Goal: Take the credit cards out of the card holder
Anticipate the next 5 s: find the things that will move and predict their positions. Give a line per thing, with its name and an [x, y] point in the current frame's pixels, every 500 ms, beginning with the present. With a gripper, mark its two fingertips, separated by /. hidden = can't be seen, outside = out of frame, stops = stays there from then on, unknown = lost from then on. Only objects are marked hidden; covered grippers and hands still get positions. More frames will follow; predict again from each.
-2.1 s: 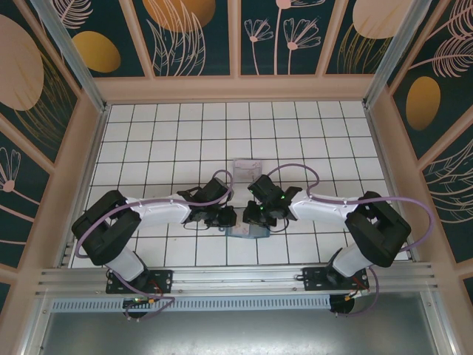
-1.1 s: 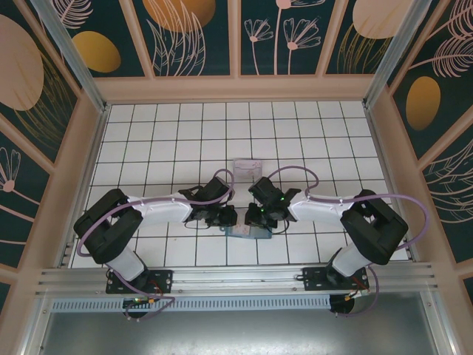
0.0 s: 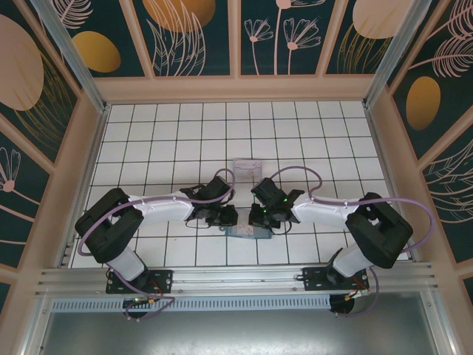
first pale floral credit card: [245, 222] [245, 222] [245, 222] [245, 222] [248, 221] [257, 213] [256, 193] [255, 178] [252, 168] stops
robot's right gripper: [252, 222]/[255, 223] [252, 222]/[257, 224] [250, 223]/[254, 224] [249, 224]/[252, 225] [254, 223]/[255, 223] [262, 217]/[263, 217] [259, 192]/[259, 192] [255, 179]/[255, 179] [253, 162]/[253, 162] stops

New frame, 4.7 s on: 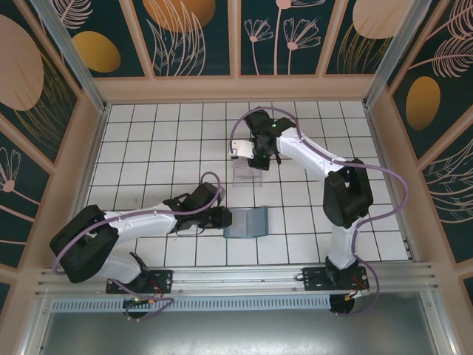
robot's left gripper: [226, 220]/[231, 220] [226, 220]/[231, 220] [226, 221]/[230, 221] [226, 221]/[230, 221] [222, 219]/[227, 219] [217, 210]/[221, 209] [204, 204]/[209, 203] [201, 206]/[207, 204] [201, 206]/[206, 205] [203, 206]/[209, 205] [213, 210]/[218, 209]
robot's right gripper: [253, 162]/[253, 162] [253, 163]/[253, 163] [249, 163]/[249, 157] [246, 154]/[247, 146] [242, 166]/[249, 162] [238, 198]/[245, 197] [232, 216]/[240, 215] [230, 222]/[239, 220] [233, 223]/[239, 221] [235, 222]/[235, 222] [234, 219]/[234, 219]

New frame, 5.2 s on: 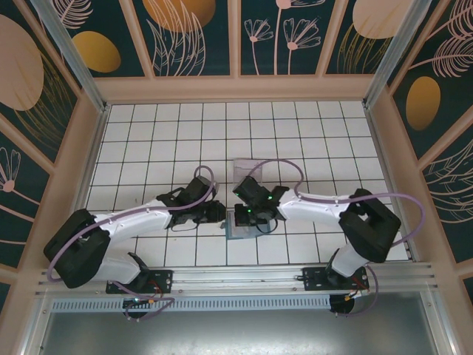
robot's left gripper: [220, 214]/[224, 214] [227, 214]/[231, 214] [232, 218]/[235, 217] [244, 216]/[247, 216] [251, 220]/[254, 220] [241, 212]/[245, 211] [227, 222]/[231, 222] [221, 227]/[226, 227] stops
robot's right gripper: [239, 221]/[239, 221] [240, 219]/[240, 219] [239, 219]/[242, 220] [259, 206]/[265, 207] [264, 205]/[271, 206] [255, 207]/[262, 208] [239, 213]/[246, 213] [235, 216]/[241, 217] [239, 221]/[243, 222] [242, 224]/[246, 225] [242, 224]/[245, 225]

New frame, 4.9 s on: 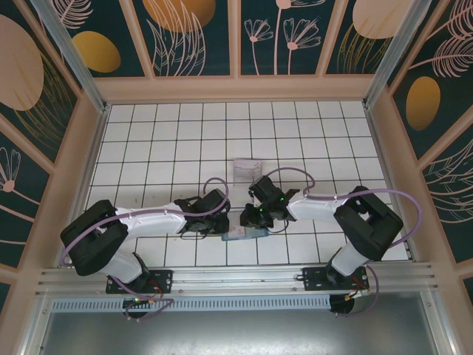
second pale floral credit card: [236, 224] [237, 224] [239, 224] [239, 224] [242, 222] [250, 220] [254, 217] [254, 205] [254, 191] [253, 176] [252, 171]
robot's right gripper: [242, 224]/[246, 225] [245, 224]/[246, 224] [245, 223]/[248, 224] [245, 224]/[247, 225] [250, 221]/[250, 221] [256, 219]/[256, 219] [258, 216]/[258, 216] [260, 208]/[260, 208] [257, 183]/[258, 183] [257, 170]/[257, 170] [255, 162]/[255, 162]

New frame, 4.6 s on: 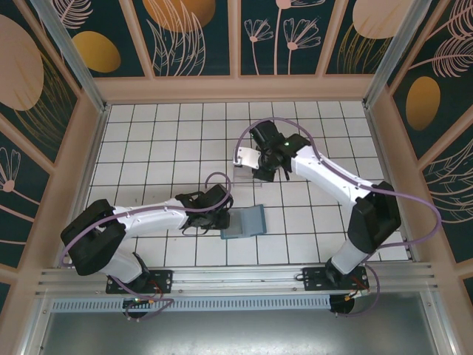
robot's left gripper: [222, 221]/[226, 221] [222, 221]/[226, 221] [222, 220]/[226, 220] [222, 220]/[226, 220] [222, 219]/[226, 220] [220, 218]/[223, 218] [216, 211]/[220, 211] [209, 199]/[213, 198] [198, 190]/[202, 189] [196, 185]/[200, 185] [196, 185]/[200, 184]
robot's right gripper: [257, 169]/[257, 168] [255, 162]/[255, 162] [252, 160]/[252, 159] [251, 164]/[251, 163] [250, 164]/[249, 158] [246, 153]/[247, 147] [241, 147]/[246, 145] [233, 181]/[238, 181] [231, 209]/[239, 208] [228, 224]/[238, 222] [228, 226]/[238, 223]

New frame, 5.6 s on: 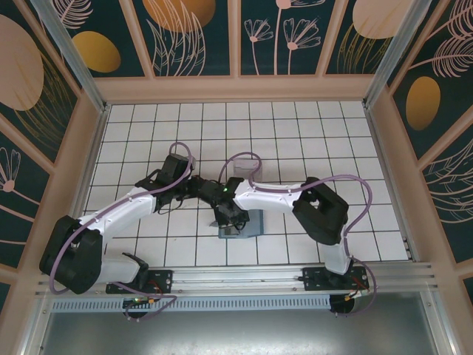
robot's left gripper: [200, 187]/[204, 186] [214, 198]/[217, 198] [225, 212]/[228, 212] [234, 218]/[237, 218] [246, 215]/[249, 215] [254, 216]/[257, 216] [253, 211]/[256, 211] [248, 203]/[251, 203] [234, 209]/[238, 209] [222, 218]/[226, 217] [231, 222]/[235, 222]
robot's right gripper: [231, 224]/[234, 223] [236, 220]/[239, 220] [242, 221]/[245, 221] [246, 221]/[251, 222] [259, 214]/[266, 215] [267, 213]/[274, 214] [267, 213]/[274, 214] [261, 211]/[268, 213] [241, 211]/[249, 212] [233, 220]/[240, 220] [240, 226]/[247, 226]

